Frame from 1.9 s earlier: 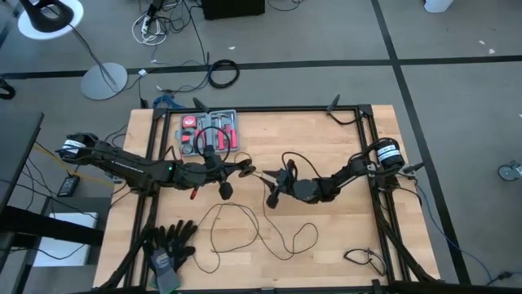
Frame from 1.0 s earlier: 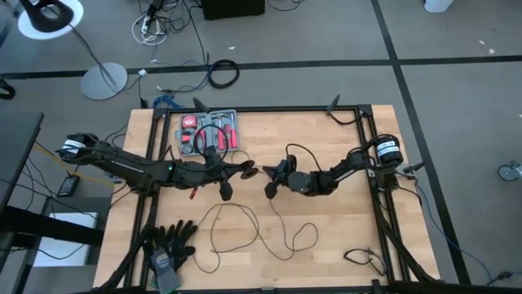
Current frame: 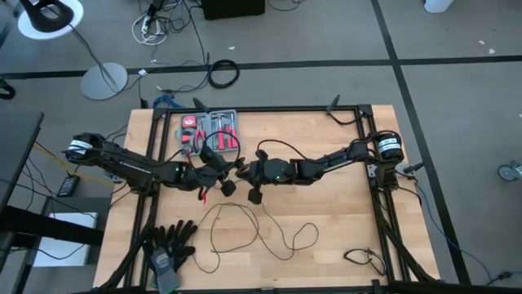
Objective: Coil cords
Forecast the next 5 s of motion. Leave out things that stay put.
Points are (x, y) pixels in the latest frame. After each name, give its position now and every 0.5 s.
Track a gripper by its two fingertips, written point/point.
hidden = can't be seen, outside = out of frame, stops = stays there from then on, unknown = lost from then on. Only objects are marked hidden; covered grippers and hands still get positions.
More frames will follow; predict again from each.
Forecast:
thin brown cord: (254, 228) (254, 227) (255, 226) (256, 225) (258, 224) (262, 223) (268, 220) (273, 220) (273, 220) (270, 220) (266, 220)
black spool: (241, 165) (240, 166) (239, 169) (239, 169) (239, 165) (237, 159) (235, 153) (235, 153) (234, 149) stops
robot's left gripper: (236, 164)/(236, 164) (234, 165)/(234, 165) (234, 167)/(234, 167) (236, 167)/(236, 167) (233, 163)/(233, 163) (230, 154)/(230, 154) (229, 152)/(229, 152) (228, 151)/(228, 151) (228, 148)/(228, 148) stops
robot's right gripper: (238, 175)/(238, 175) (237, 174)/(237, 174) (247, 167)/(248, 167) (259, 174)/(260, 170) (268, 185)/(269, 183) (302, 195)/(302, 195) (345, 198)/(346, 198) (365, 202)/(365, 202) (347, 200)/(348, 199) (334, 190)/(338, 185) (307, 177)/(311, 173)

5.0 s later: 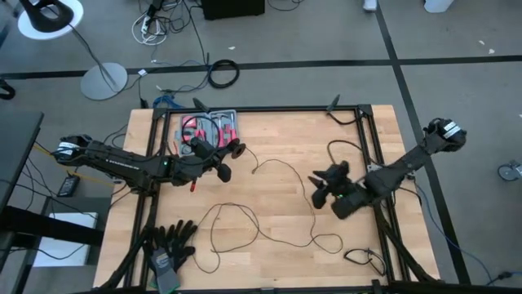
black spool: (237, 149) (237, 149) (237, 149) (239, 150) (241, 151) (243, 153) (242, 157) (242, 161) (242, 165) (243, 169) (243, 171)
robot's left gripper: (230, 147)/(230, 147) (231, 148)/(231, 148) (231, 148)/(231, 148) (231, 148)/(231, 148) (234, 150)/(234, 150) (236, 148)/(236, 148) (239, 150)/(239, 150) (237, 158)/(237, 158) (235, 164)/(235, 164) stops
robot's right gripper: (307, 177)/(311, 173) (264, 178)/(264, 172) (256, 173)/(258, 167) (256, 170)/(258, 165) (262, 153)/(262, 153) (260, 164)/(260, 164) (239, 180)/(239, 180) (234, 172)/(234, 172) (237, 170)/(237, 170) (253, 168)/(253, 168) (259, 175)/(260, 170)

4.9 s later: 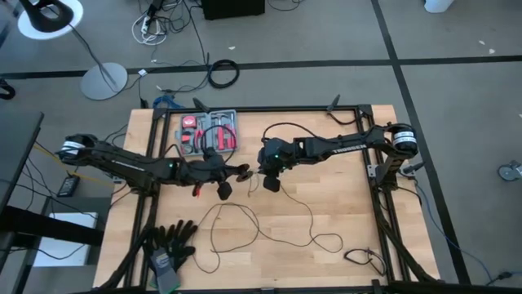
black spool: (244, 172) (240, 163) (240, 161) (241, 160) (242, 160) (242, 161) (243, 162) (243, 161) (245, 157) (241, 151) (239, 149)
robot's left gripper: (239, 169)/(239, 169) (233, 159)/(233, 159) (235, 158)/(235, 158) (236, 158)/(236, 158) (236, 158)/(236, 158) (236, 158)/(236, 158) (237, 159)/(237, 159) (237, 159)/(237, 159) (239, 154)/(239, 154) (235, 145)/(235, 145) (233, 143)/(233, 143)
robot's right gripper: (259, 173)/(260, 169) (280, 183)/(282, 179) (281, 174)/(282, 171) (255, 170)/(256, 166) (253, 174)/(254, 170) (252, 176)/(253, 172) (252, 175)/(253, 172) (250, 178)/(250, 178) (257, 182)/(257, 182) (262, 197)/(262, 197) (258, 196)/(259, 192)

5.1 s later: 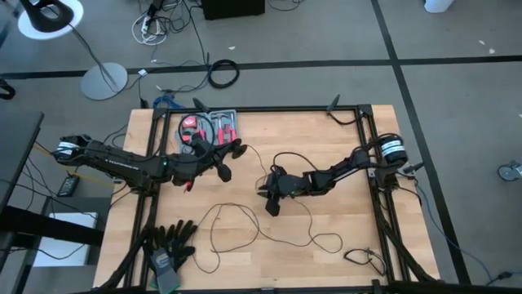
black spool: (238, 149) (238, 152) (237, 155) (238, 155) (237, 154) (237, 154) (237, 154) (237, 155) (237, 155) (237, 156) (238, 160)
robot's left gripper: (232, 144)/(232, 144) (233, 147)/(233, 147) (231, 152)/(231, 152) (232, 151)/(232, 151) (231, 150)/(231, 150) (231, 149)/(231, 149) (230, 149)/(230, 149) (230, 152)/(230, 152) (231, 152)/(231, 152) (232, 153)/(232, 153) (233, 158)/(233, 158)
robot's right gripper: (258, 193)/(259, 189) (268, 170)/(270, 165) (264, 168)/(266, 163) (260, 167)/(263, 162) (260, 169)/(262, 165) (258, 169)/(259, 169) (243, 176)/(243, 176) (230, 174)/(230, 174) (233, 176)/(233, 176) (225, 170)/(225, 170) (227, 168)/(227, 168)

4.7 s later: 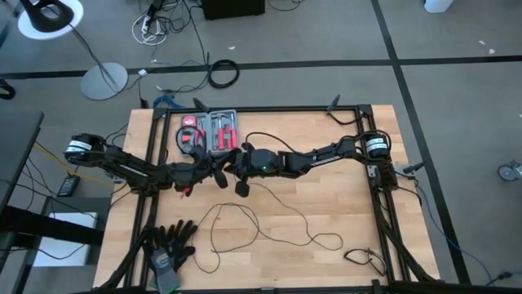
black spool: (237, 157) (238, 162) (239, 166) (241, 168) (240, 166) (240, 164) stops
robot's left gripper: (232, 154)/(232, 154) (233, 160)/(233, 160) (234, 162)/(234, 162) (236, 164)/(236, 164) (235, 162)/(235, 162) (234, 160)/(234, 160) stops
robot's right gripper: (225, 169)/(225, 169) (228, 168)/(228, 168) (244, 164)/(244, 164) (259, 173)/(260, 171) (279, 186)/(280, 183) (323, 178)/(323, 174) (314, 171)/(315, 167) (304, 178)/(305, 176) (300, 162)/(301, 160) (298, 170)/(298, 169) (308, 172)/(308, 170)

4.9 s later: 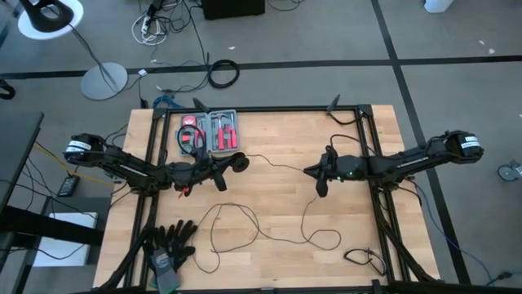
black spool: (240, 162) (240, 162) (240, 162) (240, 161) (240, 160) (240, 158) (234, 155) (233, 156) (234, 161) (235, 168) (235, 173)
robot's left gripper: (234, 158)/(234, 158) (234, 158)/(234, 158) (234, 157)/(234, 157) (234, 157)/(234, 157) (234, 157)/(234, 157) (233, 154)/(233, 154) (228, 151)/(228, 151) (230, 153)/(230, 153) (230, 156)/(230, 156) (235, 165)/(235, 165) (239, 169)/(239, 169)
robot's right gripper: (304, 172)/(305, 170) (301, 159)/(302, 155) (274, 173)/(275, 169) (259, 174)/(260, 171) (267, 173)/(267, 173) (254, 179)/(254, 179) (233, 188)/(233, 188) (233, 196)/(233, 196) (231, 194)/(231, 194) stops

